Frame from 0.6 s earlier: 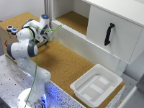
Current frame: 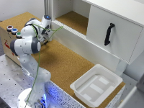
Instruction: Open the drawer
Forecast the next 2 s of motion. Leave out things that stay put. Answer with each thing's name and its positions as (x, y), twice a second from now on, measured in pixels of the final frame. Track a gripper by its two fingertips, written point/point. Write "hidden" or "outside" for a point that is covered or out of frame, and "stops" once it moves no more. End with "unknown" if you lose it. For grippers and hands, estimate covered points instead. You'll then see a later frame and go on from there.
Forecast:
gripper: (46, 39)/(40, 35) (45, 42)/(40, 37) (44, 42)/(39, 37) (43, 42)/(40, 38) (43, 41)/(42, 39)

